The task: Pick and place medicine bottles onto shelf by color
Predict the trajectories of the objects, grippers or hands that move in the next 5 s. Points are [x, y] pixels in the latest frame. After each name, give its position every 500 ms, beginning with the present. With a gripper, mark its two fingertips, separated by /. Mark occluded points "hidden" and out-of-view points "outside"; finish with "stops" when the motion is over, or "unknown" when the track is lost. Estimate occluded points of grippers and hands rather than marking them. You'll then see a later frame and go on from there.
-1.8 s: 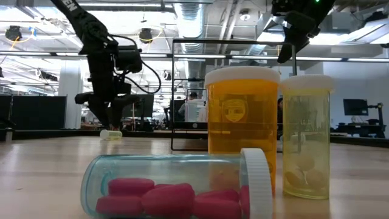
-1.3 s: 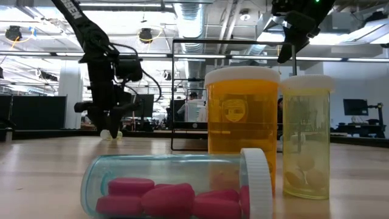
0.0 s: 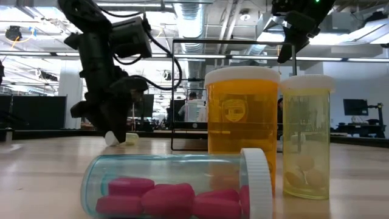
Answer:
small yellow pill bottle: [122, 139] [120, 139] [125, 139] [123, 139] [121, 139] [123, 139] [121, 139] [122, 139] [124, 139] [134, 118] [156, 85]
robot's left gripper: [110, 146]/[118, 144] [109, 146]/[118, 144] [121, 124]/[122, 125] [130, 123]/[115, 127] [137, 121]/[119, 127] [133, 131]/[116, 135] [134, 143]/[117, 146] [128, 145]/[120, 147] [118, 146]/[113, 148] [127, 130]/[125, 132] [159, 84]/[161, 83]
robot's right gripper: [278, 63]/[281, 62] [278, 63]/[281, 62] [278, 63]/[281, 62] [278, 63]/[281, 62] [278, 63]/[281, 62] [278, 63]/[281, 62] [274, 61]/[278, 61] [273, 60]/[277, 60] [273, 60]/[277, 60] [273, 60]/[277, 60] [269, 58]/[274, 58]

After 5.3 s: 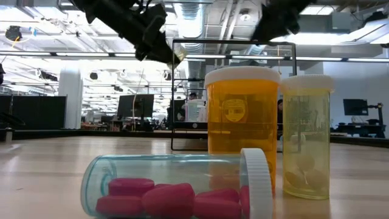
small yellow pill bottle: [177, 58] [184, 45] [191, 32] [191, 29] [191, 25] [191, 22] [192, 22] [194, 23] [219, 50] hidden hidden
robot's left gripper: [178, 62]/[180, 61] [188, 46]/[190, 44] [192, 39]/[192, 36] [193, 32]/[193, 27] [192, 30]/[192, 25] [193, 29]/[193, 24] [194, 27]/[194, 22] [194, 29]/[194, 21] [192, 37]/[193, 25] [184, 50]/[186, 39] [184, 51]/[186, 40]
robot's right gripper: [250, 42]/[257, 46] [237, 31]/[245, 38] [230, 18]/[238, 29] [222, 1]/[228, 18] outside/[201, 17] [190, 4]/[195, 20] [192, 8]/[195, 18] [194, 9]/[196, 19] [214, 34]/[217, 41] [238, 76]/[242, 78] [235, 99]/[240, 101]

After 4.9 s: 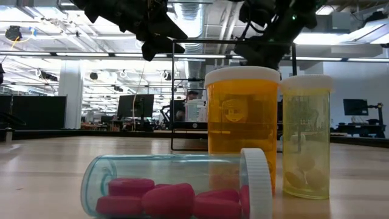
robot's left gripper: [184, 50]/[186, 39] [184, 51]/[186, 40] [184, 52]/[187, 41] [184, 52]/[187, 41] [183, 53]/[186, 44] [182, 57]/[184, 49] [179, 61]/[183, 54] [178, 49]/[181, 42] [179, 45]/[182, 39] stops
robot's right gripper: [236, 96]/[241, 98] [232, 102]/[237, 104] [231, 102]/[237, 105] [245, 89]/[251, 91] [289, 86]/[291, 86] [377, 83]/[380, 95] outside outside outside outside outside

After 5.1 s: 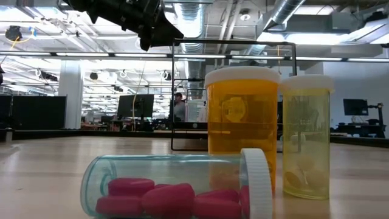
clear bottle with pink pills: hidden [351, 61] [290, 43] [227, 26] [208, 26] [190, 26] [190, 26] [190, 26] [195, 63] [197, 89] [197, 98]
robot's left gripper: [179, 44]/[183, 37] [186, 18]/[182, 8] [189, 7]/outside [189, 20]/[186, 13] [188, 24]/[186, 14] [187, 24]/[187, 18] [187, 20]/[187, 16] [187, 22]/[187, 17] [196, 54]/[197, 50] [199, 89]/[201, 87] [194, 100]/[196, 99]
robot's right gripper: outside outside [292, 44]/[294, 48] [223, 36]/[223, 40] [196, 36]/[196, 40] [192, 33]/[192, 37] [193, 33]/[193, 36] [224, 26]/[221, 34] [248, 15]/[247, 24] [255, 53]/[256, 61] [257, 65]/[258, 72]

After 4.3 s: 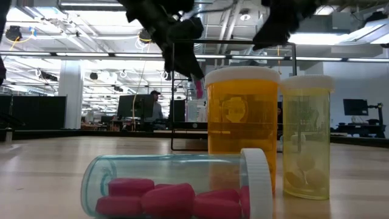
clear bottle with pink pills: [198, 86] [197, 94] [196, 103] [196, 110] [193, 110] stops
robot's left gripper: [199, 79]/[200, 77] [197, 97]/[199, 95] [190, 102]/[192, 101] [197, 107]/[199, 105] [194, 110]/[197, 108] [199, 97]/[203, 95] [204, 73]/[203, 65] [170, 43]/[168, 35] [137, 17]/[137, 11] [137, 20]/[138, 15] [138, 21]/[138, 16]
robot's right gripper: [251, 37]/[252, 45] [256, 61]/[257, 69] [257, 64]/[258, 72] [257, 64]/[258, 72] [257, 64]/[258, 72] [264, 63]/[266, 72] [288, 87]/[292, 88] [280, 108]/[295, 110] [287, 126]/[291, 123] [288, 127]/[288, 125] [291, 138]/[287, 136]

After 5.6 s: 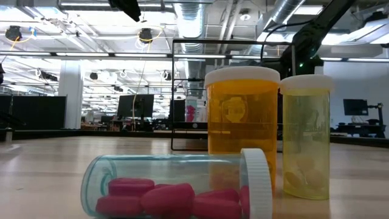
robot's left gripper: [138, 21]/[139, 16] [143, 18]/[144, 13] [178, 20]/[179, 15] outside outside outside outside outside outside outside outside
robot's right gripper: [296, 146]/[297, 145] [288, 118]/[290, 119] [261, 58]/[263, 62] outside outside outside outside outside outside outside outside

